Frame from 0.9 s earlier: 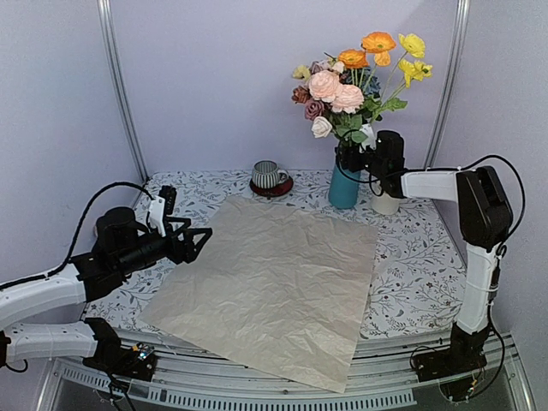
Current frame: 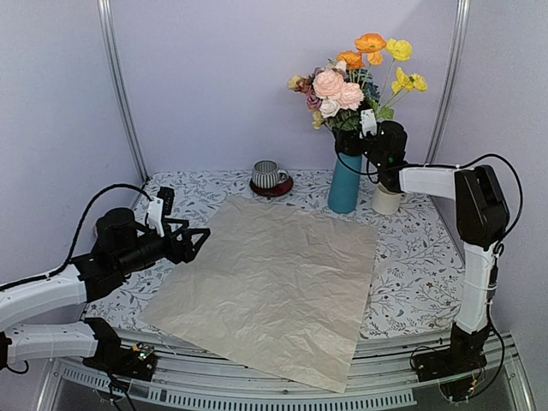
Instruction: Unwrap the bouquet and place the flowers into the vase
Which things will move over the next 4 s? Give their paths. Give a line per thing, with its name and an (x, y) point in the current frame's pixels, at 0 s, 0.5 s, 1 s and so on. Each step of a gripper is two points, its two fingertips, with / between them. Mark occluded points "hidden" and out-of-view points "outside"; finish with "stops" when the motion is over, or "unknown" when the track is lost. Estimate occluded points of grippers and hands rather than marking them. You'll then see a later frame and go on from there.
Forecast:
robot's left gripper: (189, 223)/(209, 231) (189, 226)/(209, 234) (188, 226)/(207, 234) (186, 225)/(206, 233) (159, 217)/(187, 220) (121, 221)/(153, 221) (124, 215)/(153, 214) (128, 215)/(155, 217) (127, 211)/(156, 212)
robot's right gripper: (333, 129)/(360, 123) (338, 135)/(364, 128) (339, 149)/(365, 142) (348, 177)/(373, 170) (383, 189)/(412, 184) (404, 225)/(434, 219) (413, 214)/(441, 211) stops

